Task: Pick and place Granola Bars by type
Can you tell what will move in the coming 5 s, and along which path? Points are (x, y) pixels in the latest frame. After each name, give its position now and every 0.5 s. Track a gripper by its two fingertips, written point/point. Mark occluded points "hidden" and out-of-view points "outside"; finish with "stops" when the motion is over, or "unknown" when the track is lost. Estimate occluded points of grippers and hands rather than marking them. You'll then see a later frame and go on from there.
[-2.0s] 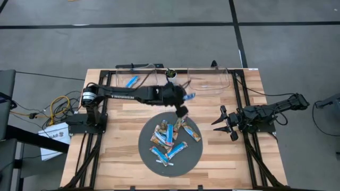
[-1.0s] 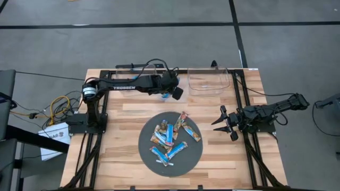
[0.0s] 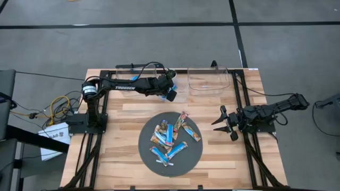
robot's left gripper: (166, 89)/(167, 89) (164, 88)/(167, 90) (169, 87)/(172, 89) (181, 100)/(182, 104) (169, 119)/(168, 123) (164, 118)/(161, 120) (167, 119)/(164, 122) (169, 121)/(163, 124) (168, 123)/(161, 126) (165, 125)/(163, 126) (164, 125)/(163, 125)

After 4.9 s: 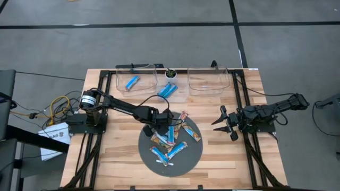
blue granola bar: hidden hidden hidden hidden hidden (178, 107) (183, 96) (187, 90) (189, 86) (186, 84) (181, 84)
blue granola bar: (171, 134) (175, 130) (178, 128) stops
red and tan granola bar: (181, 121) (182, 117) (183, 114) stops
robot's left gripper: (164, 125)/(163, 126) (165, 119)/(165, 119) (168, 115)/(168, 116) (168, 109)/(167, 109) (169, 105)/(168, 106) (172, 100)/(172, 100) (174, 93)/(175, 93) (179, 87)/(180, 88) (181, 87)/(182, 88) (180, 87)/(181, 87) (174, 90)/(174, 90)

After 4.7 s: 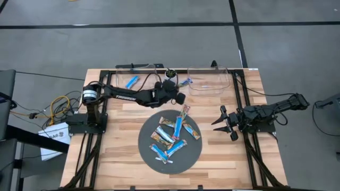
blue granola bar: (183, 83) (179, 84) (175, 85) (175, 87) (176, 90) (177, 93) stops
robot's left gripper: (177, 87)/(177, 87) (171, 90)/(172, 91) (167, 90)/(168, 91) (165, 90)/(168, 91) (167, 90)/(171, 92) (181, 92)/(184, 96) (190, 114)/(190, 119) (183, 133)/(182, 139) (174, 143)/(173, 148) (165, 141)/(164, 145) (163, 137)/(161, 142)

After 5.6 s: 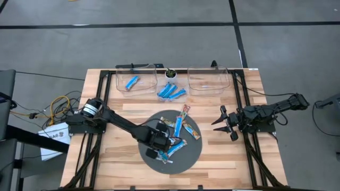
brown granola bar: (161, 141) (162, 141) (167, 139) (171, 135) (175, 131) (179, 126) (187, 117) (192, 110) stops
robot's left gripper: (163, 139)/(162, 143) (163, 140)/(162, 143) (162, 141)/(162, 142) (167, 136)/(167, 137) (175, 130)/(175, 131) (178, 128)/(178, 129) (188, 115)/(188, 116) (193, 108)/(193, 109) stops
robot's right gripper: (213, 130)/(211, 125) (213, 130)/(211, 125) (213, 130)/(211, 125) (213, 130)/(211, 125) (213, 130)/(211, 125) (213, 130)/(211, 125) (214, 123)/(212, 118) (207, 120)/(206, 112) (193, 119)/(193, 110) (187, 114)/(188, 105) (187, 112)/(187, 107)

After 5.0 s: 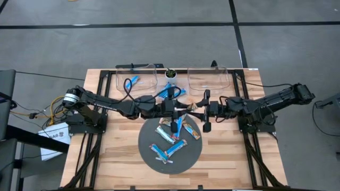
brown granola bar: (192, 107) (192, 105) (192, 104) (195, 98) (203, 87) (211, 76) (212, 73) (211, 73) (206, 74) (201, 75) (198, 80)
robot's left gripper: (193, 107)/(193, 108) (191, 100)/(192, 104) (190, 94)/(193, 106) (186, 90)/(191, 103) (180, 86)/(186, 97) (178, 90)/(183, 101) (176, 93)/(181, 104) (176, 95)/(180, 106) stops
robot's right gripper: (187, 112)/(187, 107) (187, 110)/(187, 106) (187, 106)/(187, 102) (188, 99)/(189, 95) (202, 81)/(204, 79) (208, 75)/(210, 74) (211, 77)/(214, 76) (208, 81)/(210, 80) (202, 83)/(204, 83) (200, 82)/(202, 81) (199, 82)/(203, 81)

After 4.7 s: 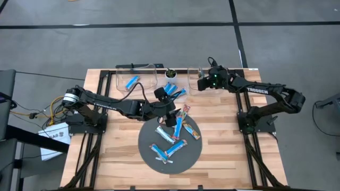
brown granola bar: (201, 75) (197, 83) stops
robot's left gripper: (176, 96)/(180, 107) (176, 96)/(180, 107) (175, 97)/(180, 107) (175, 97)/(180, 108) (175, 98)/(179, 108) (174, 98)/(178, 109) (173, 99)/(178, 109) (173, 100)/(177, 110) (175, 105)/(178, 117) (170, 112)/(171, 123) (150, 106)/(151, 117)
robot's right gripper: (200, 81)/(202, 81) (199, 82)/(203, 81) (196, 79)/(199, 77) (188, 92)/(190, 89) (192, 111)/(193, 108) (192, 123)/(194, 119) (193, 131)/(194, 127) (192, 133)/(194, 129) (193, 132)/(193, 130) (193, 131)/(193, 130) (190, 129)/(190, 128)

